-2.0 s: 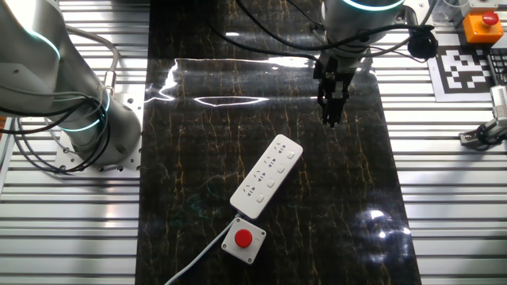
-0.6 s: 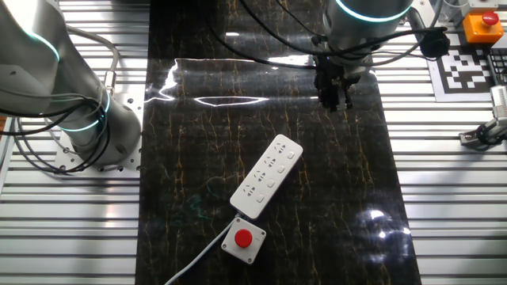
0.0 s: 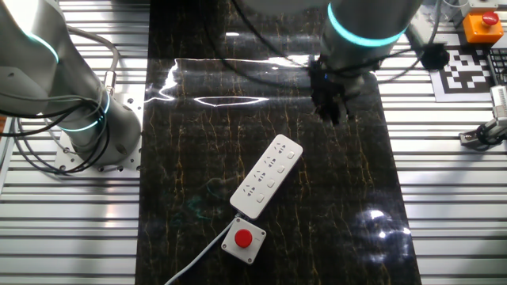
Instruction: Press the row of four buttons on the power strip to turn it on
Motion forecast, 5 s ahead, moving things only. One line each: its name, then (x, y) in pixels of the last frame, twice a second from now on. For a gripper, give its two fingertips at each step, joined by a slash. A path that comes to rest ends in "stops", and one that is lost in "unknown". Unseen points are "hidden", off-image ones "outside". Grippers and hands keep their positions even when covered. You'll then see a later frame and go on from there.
black robot gripper: (326, 120)/(334, 123) (322, 151)/(329, 155) (298, 169)/(304, 174) (283, 174)/(288, 179) (283, 176)/(288, 180) (285, 173)/(290, 177) (284, 173)/(289, 177) (274, 185)/(279, 189) (266, 194)/(271, 198) (263, 196)/(267, 199) (262, 196)/(267, 199)

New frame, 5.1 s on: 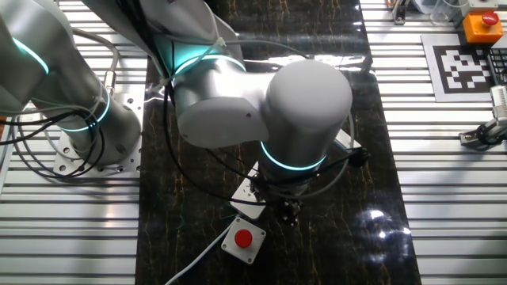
black robot gripper: (262, 196)/(267, 199) (263, 195)/(268, 199) (270, 191)/(275, 195) (275, 182)/(280, 186) stops

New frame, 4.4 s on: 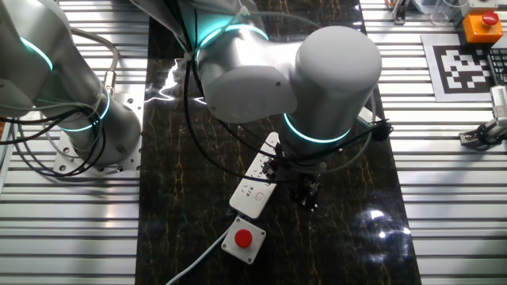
black robot gripper: (275, 177)/(280, 181) (273, 179)/(278, 183) (271, 181)/(276, 185) (270, 181)/(275, 185) (272, 180)/(277, 183) (277, 169)/(282, 173) (280, 165)/(284, 169) (279, 165)/(284, 169) (278, 165)/(282, 169) (278, 162)/(282, 166) (281, 157)/(285, 161)

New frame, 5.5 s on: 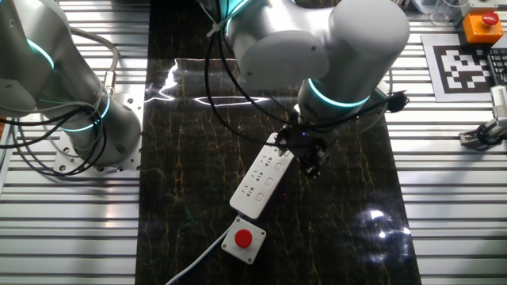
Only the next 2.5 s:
black robot gripper: (284, 151)/(288, 155) (283, 150)/(288, 154) (285, 150)/(290, 154) (288, 148)/(293, 152) (288, 141)/(292, 145) (282, 133)/(287, 137)

